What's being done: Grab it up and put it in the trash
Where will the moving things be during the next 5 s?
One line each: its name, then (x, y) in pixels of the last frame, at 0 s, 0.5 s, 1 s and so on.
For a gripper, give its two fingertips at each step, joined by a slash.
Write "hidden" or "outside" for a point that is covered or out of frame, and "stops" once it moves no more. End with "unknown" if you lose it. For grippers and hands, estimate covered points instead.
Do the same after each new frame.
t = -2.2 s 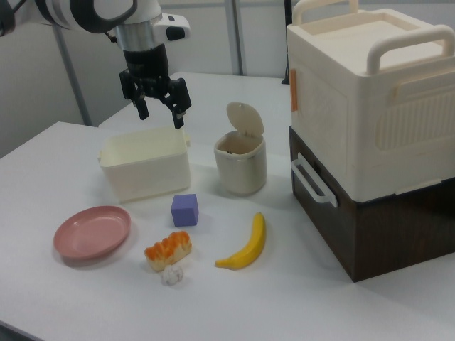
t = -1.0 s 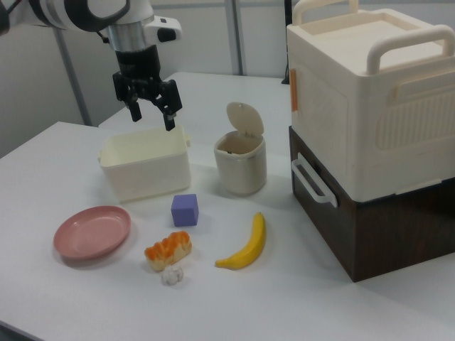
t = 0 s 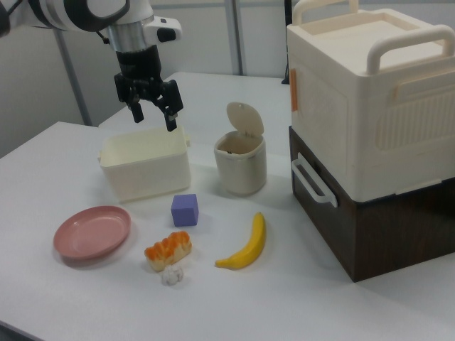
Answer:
gripper: (172, 130)/(142, 122) (172, 130)/(142, 123) (174, 130)/(144, 124) (178, 146)/(147, 143) (181, 184)/(149, 183) (186, 212)/(154, 213) (193, 233)/(160, 236) (195, 250)/(162, 255) (195, 262)/(161, 269) (190, 264)/(156, 272) (177, 252)/(144, 259)

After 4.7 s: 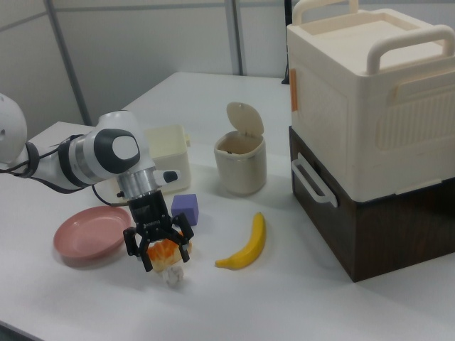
gripper: (186, 261)/(152, 270) (177, 243)/(146, 246) (181, 253)/(151, 254) (178, 245)/(148, 247) (177, 250)/(145, 254) (188, 261)/(155, 267) (189, 275)/(155, 283) (194, 274)/(159, 283) (194, 282)/(159, 291) (200, 278)/(164, 287) (197, 280)/(173, 286)

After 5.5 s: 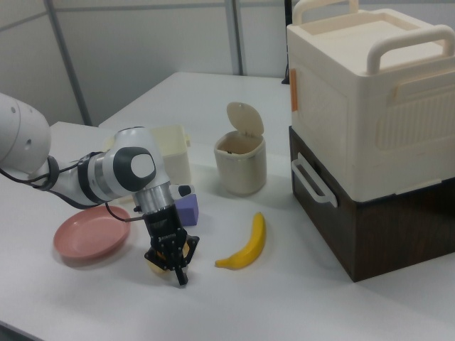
crumpled white paper ball: (178, 269) (179, 267) (179, 266) (182, 265) (185, 264) (189, 259) (193, 249) (197, 240) (204, 204) (212, 169) (221, 148)
gripper: (185, 283)/(185, 283) (199, 274)/(171, 282) (205, 261)/(171, 272) (205, 259)/(171, 268) (203, 265)/(177, 272) (195, 270)/(188, 272) (199, 266)/(193, 267) (203, 247)/(197, 248) (205, 219)/(200, 219) (219, 173)/(214, 173) (231, 160)/(227, 159)

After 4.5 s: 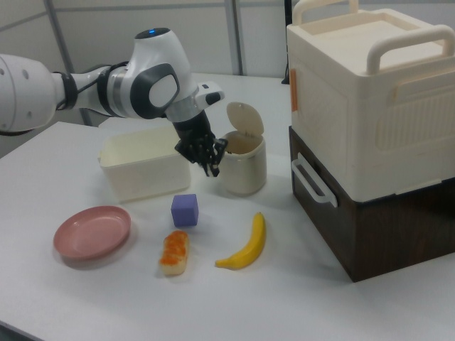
crumpled white paper ball: (211, 171) (221, 150) (227, 137) (229, 138) (233, 138) hidden hidden hidden hidden hidden hidden
gripper: (217, 175)/(211, 175) (232, 163)/(227, 162) (231, 135)/(226, 134) (231, 140)/(227, 140) (237, 140)/(233, 139) (241, 138)/(232, 137) (250, 135)/(223, 135) (241, 121)/(214, 120) (197, 118)/(168, 117) (171, 108)/(137, 103) (179, 123)/(152, 113)

